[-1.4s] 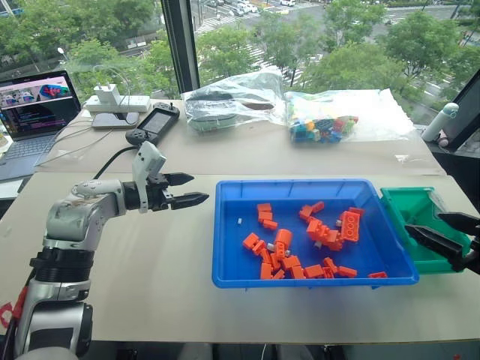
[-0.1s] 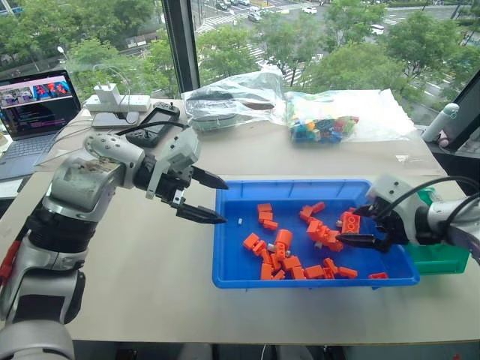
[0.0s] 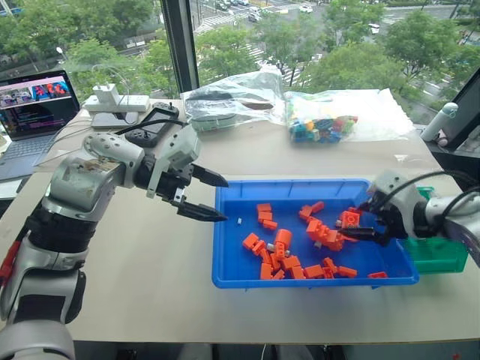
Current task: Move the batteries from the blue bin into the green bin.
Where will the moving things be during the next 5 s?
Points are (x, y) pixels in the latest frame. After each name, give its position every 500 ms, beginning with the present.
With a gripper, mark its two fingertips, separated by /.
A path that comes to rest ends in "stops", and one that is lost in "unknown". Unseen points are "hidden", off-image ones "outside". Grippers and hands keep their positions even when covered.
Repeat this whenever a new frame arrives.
gray battery: (346, 223) (346, 223) (346, 223) (346, 223) (346, 223) (346, 223) (346, 223) (346, 223) (346, 223) (360, 219) (431, 199)
large orange brick: (349, 224) (350, 225) (350, 225) (347, 222) (321, 216) (294, 209) (278, 206) (279, 206) (280, 206) (280, 206) (284, 206)
stack of orange bricks: (325, 234) (324, 234) (324, 234) (323, 234) (322, 234) (321, 233) (321, 232) (320, 228) (319, 223) (320, 223) (324, 223)
left gripper: (229, 185)/(228, 218) (231, 184)/(231, 217) (233, 182)/(234, 215) (235, 181)/(237, 214) (237, 181)/(238, 214) (239, 181)/(240, 214) (242, 182)/(243, 215) (241, 182)/(242, 216) (239, 183)/(241, 217) (240, 182)/(241, 216) (256, 175)/(255, 210)
right gripper: (355, 208)/(337, 231) (349, 212)/(337, 228) (343, 216)/(336, 225) (343, 217)/(339, 222) (350, 205)/(337, 217) (356, 194)/(335, 211) (360, 198)/(339, 223) (354, 204)/(338, 223) (348, 209)/(337, 223) (357, 214)/(352, 220) (426, 196)/(423, 200)

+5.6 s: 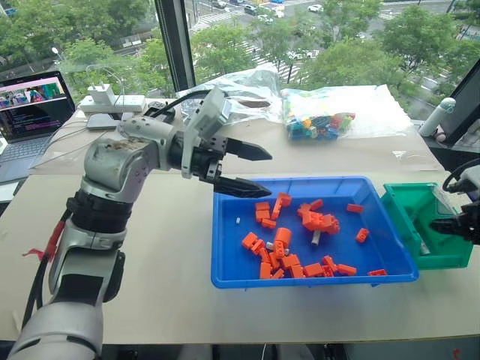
gray battery: (317, 235) (317, 235) (317, 235) (317, 235) (318, 235) (323, 234) (323, 234) (323, 234) (323, 234) (401, 191) (419, 224)
stack of orange bricks: (320, 222) (320, 222) (320, 221) (329, 216) (349, 206) (363, 216) hidden hidden hidden (364, 215) (362, 214)
left gripper: (272, 157)/(271, 193) (244, 172)/(245, 203) (244, 174)/(245, 205) (244, 174)/(246, 205) (245, 173)/(247, 205) (246, 173)/(248, 205) (246, 173)/(248, 205) (246, 173)/(248, 205) (245, 173)/(247, 205) (251, 171)/(252, 204) (253, 172)/(253, 205)
right gripper: (445, 213)/(430, 224) (347, 198)/(324, 218) (332, 204)/(313, 224) (334, 206)/(319, 222) (349, 198)/(338, 208) (354, 194)/(331, 209) (329, 222)/(308, 236) (327, 223)/(311, 240) (325, 225)/(313, 243) (399, 188)/(393, 195) (445, 195)/(415, 204)

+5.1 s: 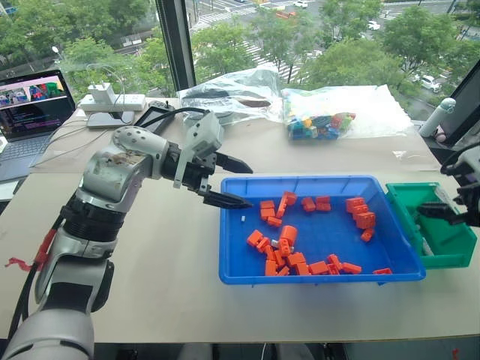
gray battery: (283, 247) (283, 247) (283, 247) (285, 247) (286, 247) (285, 246) (284, 244) (283, 243) (285, 239) (345, 209) (426, 187)
rounded orange block: (289, 236) (289, 236) (289, 235) (289, 235) (289, 234) hidden hidden hidden hidden hidden (356, 228)
right gripper: (452, 199)/(417, 209) (380, 206)/(352, 222) (307, 228)/(288, 248) (297, 224)/(282, 242) (291, 224)/(279, 239) (292, 224)/(278, 243) (294, 224)/(277, 247) (294, 228)/(280, 248) (291, 231)/(284, 242) (350, 208)/(346, 215) (433, 182)/(426, 189)

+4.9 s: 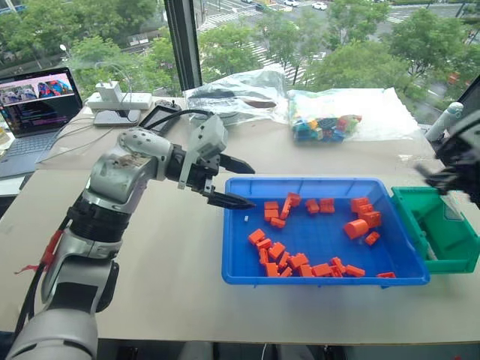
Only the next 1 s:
gray battery: (425, 173) (431, 246) (434, 247)
left gripper: (255, 173)/(256, 205) (261, 166)/(263, 198) (244, 134)/(255, 167)
right gripper: (429, 175)/(425, 181) (451, 210)/(430, 221) (433, 179)/(400, 196)

